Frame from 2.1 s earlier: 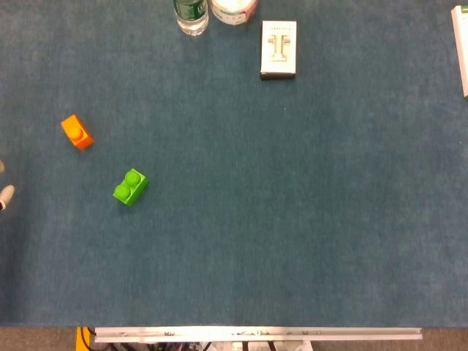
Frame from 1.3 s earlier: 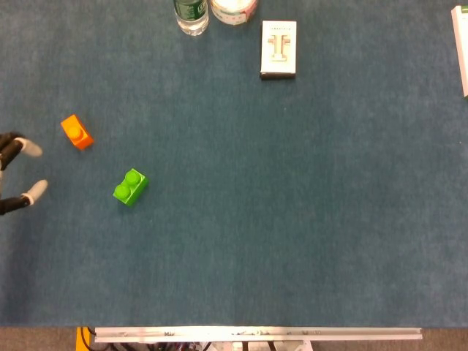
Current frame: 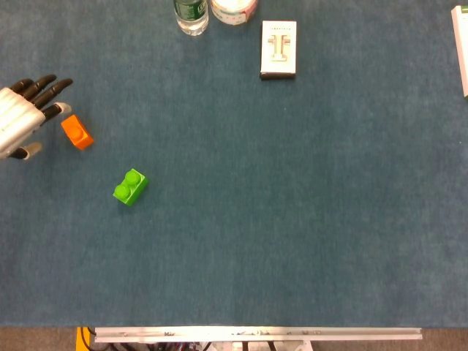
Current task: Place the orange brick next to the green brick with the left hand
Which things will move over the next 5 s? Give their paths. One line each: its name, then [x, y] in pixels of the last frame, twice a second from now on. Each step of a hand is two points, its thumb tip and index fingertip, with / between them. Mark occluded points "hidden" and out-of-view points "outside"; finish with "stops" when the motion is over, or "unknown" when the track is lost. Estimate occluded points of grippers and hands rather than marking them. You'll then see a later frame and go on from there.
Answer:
orange brick: [77, 132] [77, 132] [77, 132] [77, 132] [77, 132] [77, 132] [77, 132] [77, 132] [77, 132] [72, 134] [66, 133]
left robot hand: [40, 146]/[70, 110] [47, 153]/[79, 120] [57, 151]/[91, 121] [60, 147]/[94, 121] [62, 146]/[93, 121] [69, 147]/[99, 125] [72, 146]/[100, 125] [70, 145]/[95, 125] [70, 143]/[87, 129] [66, 143]/[82, 129] [60, 143]/[77, 128]

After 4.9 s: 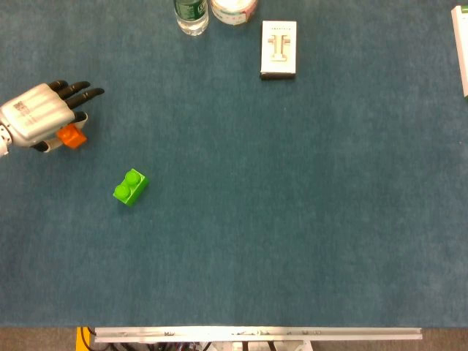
orange brick: [67, 132] [60, 140] [54, 154] [44, 158] [55, 170] [74, 180] [78, 181] [94, 184] [98, 186] [110, 186] [107, 184]
left robot hand: [61, 141]/[78, 127] [54, 149]/[71, 135] [48, 165]/[65, 148] [39, 171]/[55, 151] [51, 182]/[65, 161] [70, 191]/[84, 172] [73, 192]/[87, 173] [90, 195]/[104, 175] [94, 197]/[107, 177] [107, 196]/[118, 176] [105, 195]/[116, 175]

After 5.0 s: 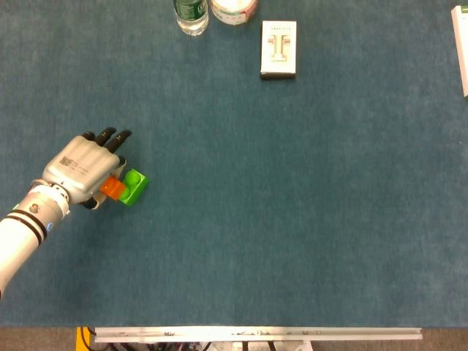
orange brick: [107, 184] [110, 187] [113, 188] [115, 188] [117, 191] [117, 192] [118, 192] [118, 193] [118, 193] [116, 193] [121, 188]
left robot hand: [105, 195]/[116, 175] [106, 196]/[117, 177] [109, 198]/[120, 178] [111, 198]/[123, 178] [112, 202]/[125, 182] [112, 203]/[126, 182] [112, 202]/[127, 182] [112, 203]/[127, 184] [112, 203]/[127, 184] [110, 203]/[126, 184] [109, 203]/[132, 170]

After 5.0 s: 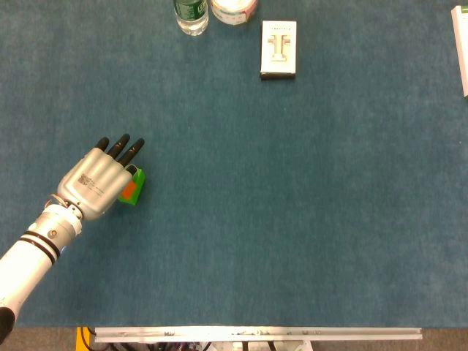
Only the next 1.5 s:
left robot hand: [109, 203]/[132, 170] [102, 204]/[140, 157] [86, 198]/[128, 140] [49, 180]/[68, 131]

